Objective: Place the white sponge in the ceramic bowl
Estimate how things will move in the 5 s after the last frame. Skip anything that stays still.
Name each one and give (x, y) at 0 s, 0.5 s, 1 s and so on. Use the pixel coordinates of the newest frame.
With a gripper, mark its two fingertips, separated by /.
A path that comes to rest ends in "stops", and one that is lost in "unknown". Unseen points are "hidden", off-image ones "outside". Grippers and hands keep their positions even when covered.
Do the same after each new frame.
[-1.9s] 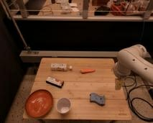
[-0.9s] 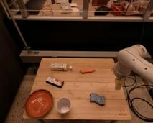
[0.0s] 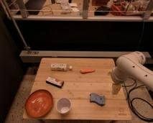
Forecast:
robot's right gripper: (115, 94)/(110, 76) (112, 97)/(107, 79) (109, 100)/(105, 82) (107, 102)/(103, 85) (106, 105)/(102, 88) (105, 106)/(102, 90) (105, 107)/(102, 90) (106, 108)/(102, 91) (107, 109)/(103, 92) (107, 109)/(104, 92) (108, 109)/(104, 92)

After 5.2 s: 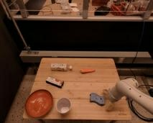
robot's right gripper: (108, 109)/(105, 93) (108, 108)/(105, 95) (107, 104)/(107, 100) (108, 105)/(106, 94) (106, 107)/(103, 92) (106, 103)/(103, 90) (106, 107)/(102, 89) (105, 108)/(100, 91) (104, 109)/(99, 92) (103, 110)/(98, 93) (103, 111)/(99, 93)

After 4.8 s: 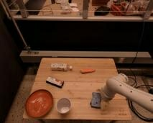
blue sponge: (96, 100) (96, 100) (96, 100) (97, 101) (96, 105) (95, 108) stops
robot's right gripper: (103, 110)/(98, 93) (103, 111)/(98, 94) (104, 111)/(99, 94) (104, 110)/(100, 97) (103, 106)/(101, 99) (99, 100)/(98, 99) (100, 108)/(97, 96) (100, 109)/(95, 92) (100, 111)/(95, 94) (101, 113)/(95, 95) (101, 115)/(96, 97)

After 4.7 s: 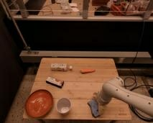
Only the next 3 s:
blue sponge: (95, 108) (95, 108) (95, 108) (93, 105) (86, 95) (83, 90) (83, 90)
robot's right gripper: (101, 114)/(95, 96) (101, 115)/(96, 97) (101, 115)/(96, 99) (99, 109)/(97, 103) (98, 104)/(97, 101) (97, 104)/(95, 96) (97, 103)/(93, 93)

